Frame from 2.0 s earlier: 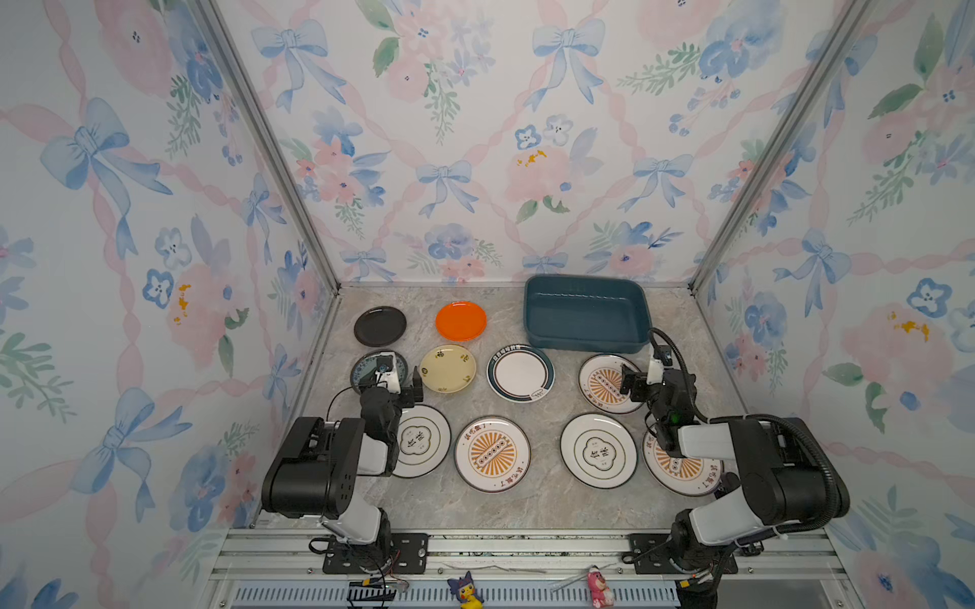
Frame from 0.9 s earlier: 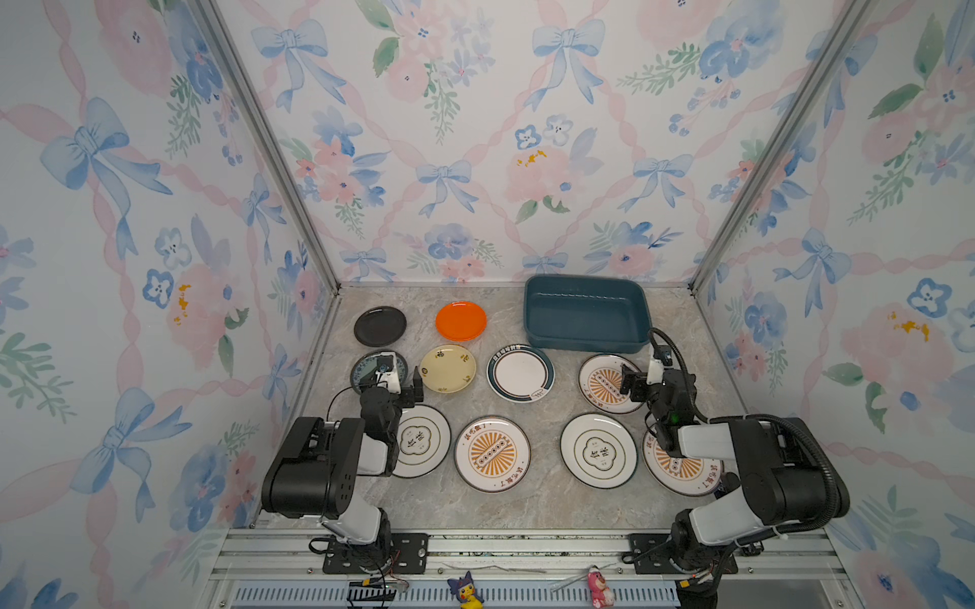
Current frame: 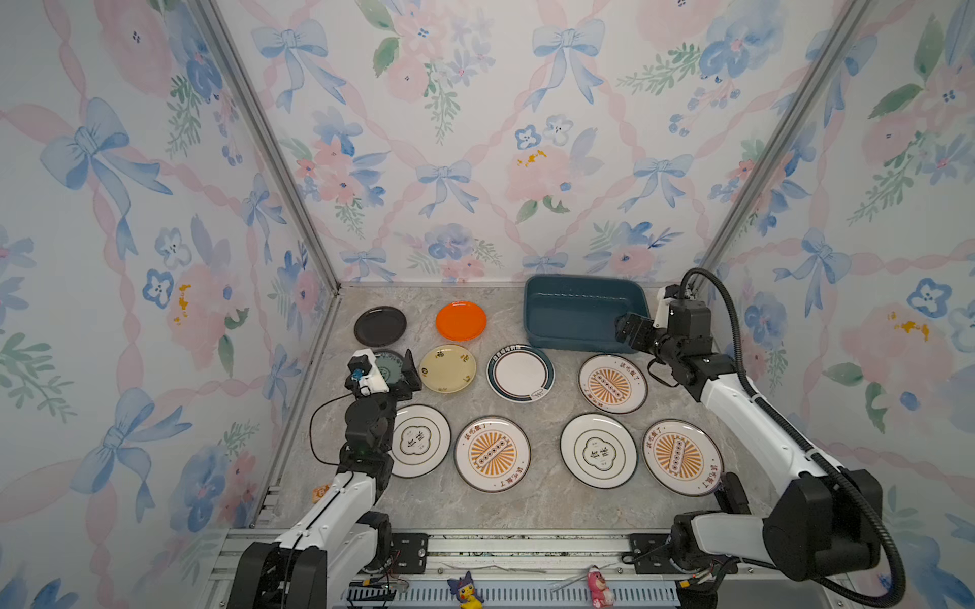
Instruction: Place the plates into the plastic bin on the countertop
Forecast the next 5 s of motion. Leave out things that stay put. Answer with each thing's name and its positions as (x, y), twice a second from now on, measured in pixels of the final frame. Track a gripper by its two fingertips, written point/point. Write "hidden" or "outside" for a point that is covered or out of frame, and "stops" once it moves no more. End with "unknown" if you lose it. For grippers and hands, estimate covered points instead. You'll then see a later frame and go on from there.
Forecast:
robot's left gripper: (369, 357)/(410, 351) (413, 363)/(446, 360) (428, 378)/(457, 372) (434, 383)/(462, 377) (441, 382)/(466, 377) (453, 386)/(473, 382) (470, 390)/(484, 386) (480, 382)/(491, 379) (488, 371)/(490, 370) stops
robot's right gripper: (616, 320)/(649, 330) (545, 374)/(573, 383) (539, 377)/(557, 386) (540, 375)/(550, 383) (546, 380)/(548, 382) (550, 380)/(550, 380) (553, 372)/(553, 372) (549, 378)/(549, 378) (540, 379)/(541, 380) (522, 375)/(528, 378) (522, 373)/(522, 373)

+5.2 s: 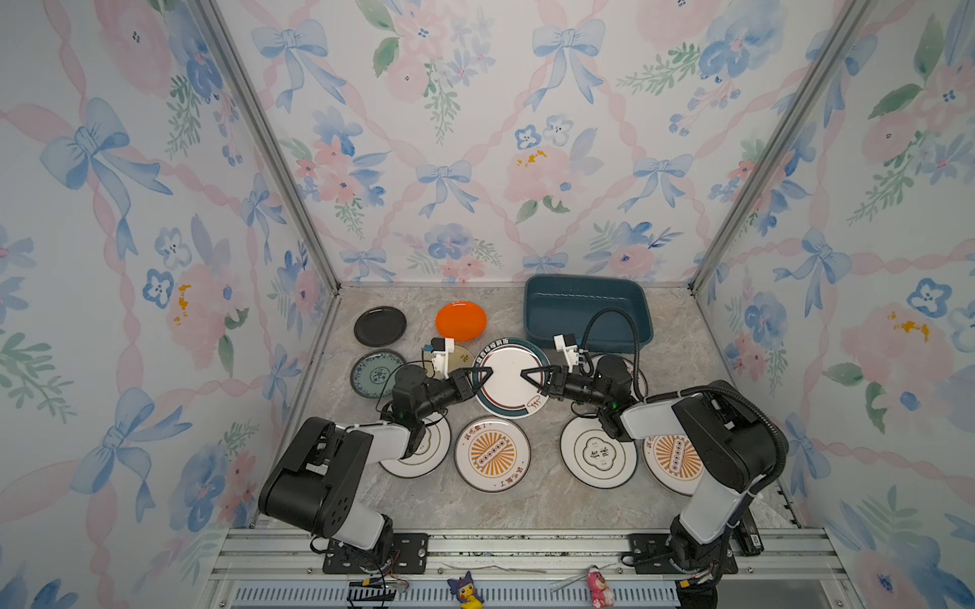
white plate with dark green rim: (512, 376) (539, 344) (565, 311) (569, 303) (561, 308) stops
robot's left gripper: (490, 373)/(493, 372) (483, 377)/(499, 375) (456, 370)/(481, 369) (453, 373)/(478, 370) (453, 373)/(478, 370) (453, 373)/(478, 371) (453, 376)/(480, 375) (499, 395)/(524, 403) (540, 412)/(560, 420) (556, 423)/(571, 428) (563, 429)/(571, 432)
robot's right gripper: (522, 373)/(522, 374) (535, 353)/(536, 353) (586, 299)/(587, 300) (579, 302)/(580, 303) (570, 306)/(571, 308) (563, 309)/(571, 318) (575, 317)/(591, 325) (606, 301)/(626, 308) (615, 357)/(636, 364) (618, 364)/(639, 371) (617, 368)/(638, 375)

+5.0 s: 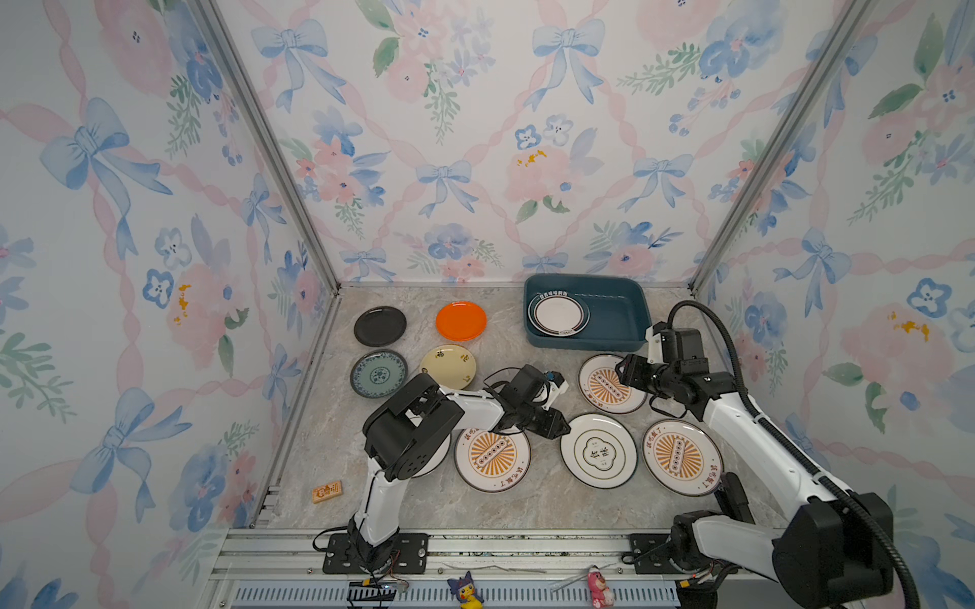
white plate with black line pattern: (599, 451) (600, 454) (590, 452) (563, 437) (554, 416) (551, 407) (548, 385) (563, 333) (575, 309) stops
robot's left gripper: (563, 429)/(571, 432) (568, 434)/(570, 435) (566, 434)/(568, 435) (531, 414)/(533, 415) (522, 395)/(523, 395) (522, 388)/(523, 388) (514, 381)/(520, 381) (486, 369)/(511, 372) (457, 375)/(487, 375) stops
robot's right gripper: (617, 368)/(638, 375) (617, 371)/(638, 378) (618, 373)/(638, 380) (598, 381)/(621, 388) (581, 399)/(596, 402) (562, 407)/(567, 408) (557, 403)/(558, 403) (574, 331)/(575, 331) (590, 307)/(590, 308) (582, 305)/(582, 306) (573, 306)/(574, 309)

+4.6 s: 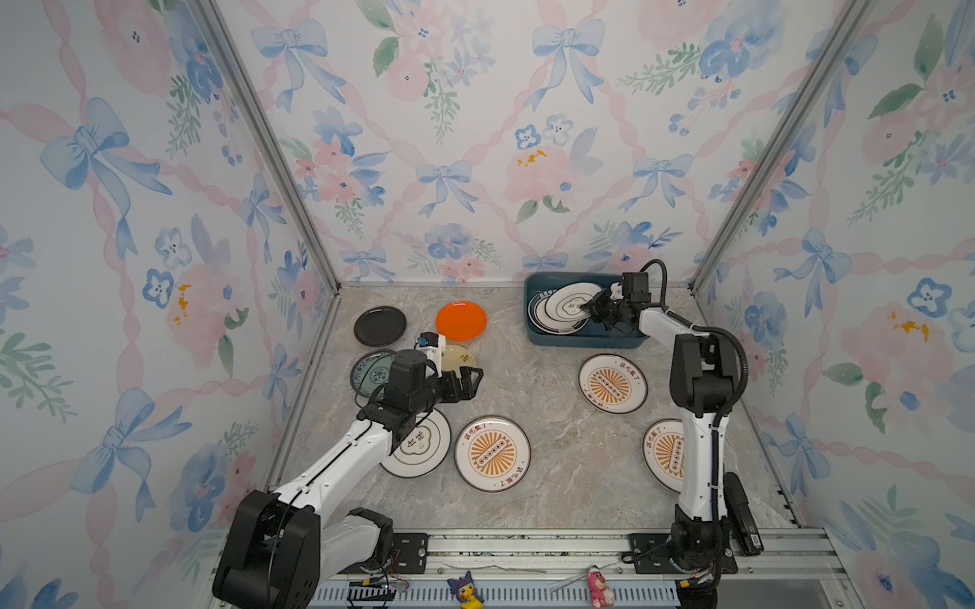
robot's left gripper: (451, 375)/(482, 372) (450, 375)/(481, 372) (450, 375)/(481, 372) (450, 376)/(481, 374) (450, 377)/(481, 374) (432, 382)/(463, 373) (422, 386)/(447, 374) (422, 385)/(443, 374) (425, 375)/(436, 369) (430, 379)/(436, 375) (435, 375)/(437, 374)
robot's right gripper: (580, 307)/(581, 308) (571, 305)/(574, 311) (568, 309)/(577, 321) (572, 313)/(586, 323) (578, 315)/(594, 324) (569, 294)/(586, 301) (566, 335)/(583, 342) (565, 338)/(582, 344) (566, 342)/(583, 349) stops

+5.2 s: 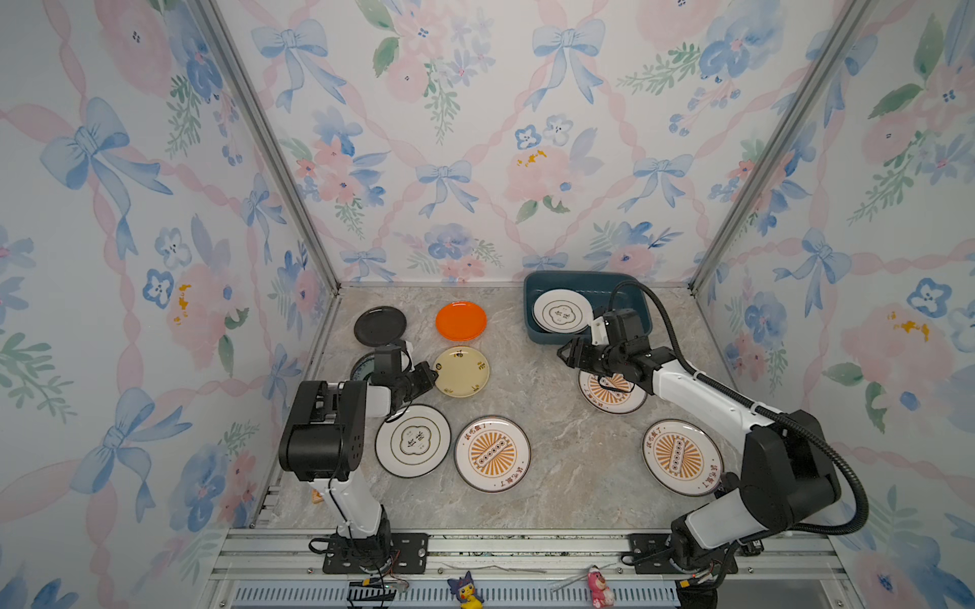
small cream plate: (460, 371) (484, 377) (504, 368) (531, 353) (572, 326) (603, 309) (616, 313) (619, 316) stops
robot's left gripper: (436, 376)/(438, 375) (461, 376)/(462, 376) (478, 366)/(479, 365) (486, 363)/(487, 362) (481, 362)/(492, 358) (471, 366)/(494, 360) (460, 369)/(483, 361) (459, 370)/(482, 363) (458, 370)/(482, 362) (458, 370)/(482, 363) (446, 366)/(472, 356)
robot's right gripper: (557, 353)/(575, 359) (533, 373)/(550, 375) (522, 374)/(536, 376) (521, 371)/(524, 372) (546, 354)/(547, 355) (625, 305)/(626, 306) (632, 315)/(633, 315) (630, 320)/(633, 322) (627, 319)/(637, 327) (637, 324)/(650, 331) (635, 313)/(655, 320)

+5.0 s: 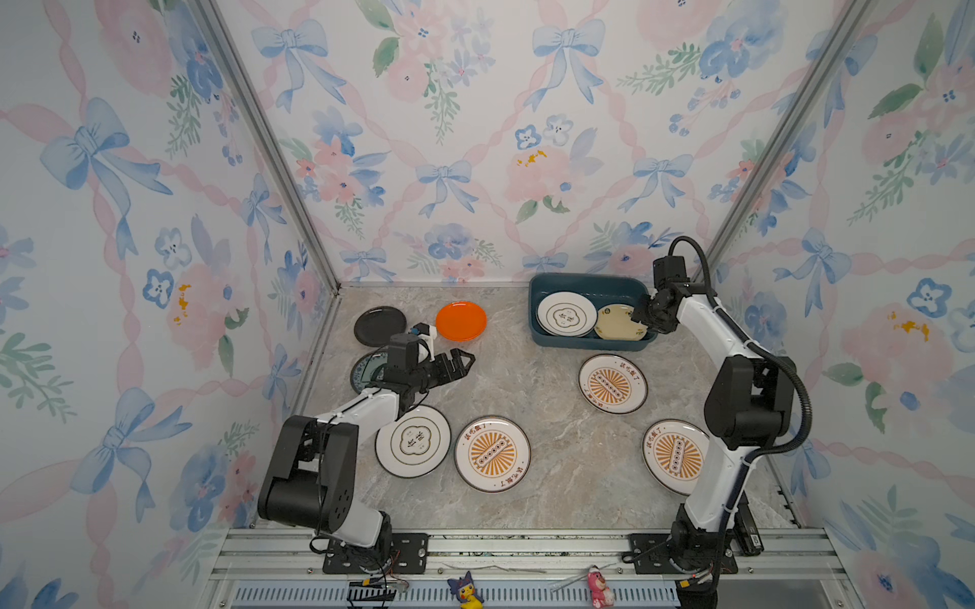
orange plate: (460, 320) (460, 320) (460, 320) (460, 320) (465, 324) (468, 336) (486, 350) (504, 359) (508, 360) (538, 336) (599, 318)
robot's left gripper: (448, 368)/(474, 358) (434, 353)/(459, 339) (438, 342)/(454, 331) (442, 336)/(448, 330) (444, 332)/(445, 331) (446, 344)/(447, 343) (459, 355)/(461, 354) (480, 360)/(480, 360) (481, 360)/(482, 359) (471, 360)/(488, 354) (432, 356)/(459, 345)
robot's right gripper: (637, 316)/(654, 322) (624, 315)/(657, 329) (620, 326)/(650, 340) (618, 326)/(648, 339) (614, 328)/(643, 341) (599, 336)/(627, 347) (549, 349)/(572, 352) (523, 358)/(537, 360) (526, 358)/(526, 358) (552, 339)/(552, 339) (632, 308)/(632, 308)

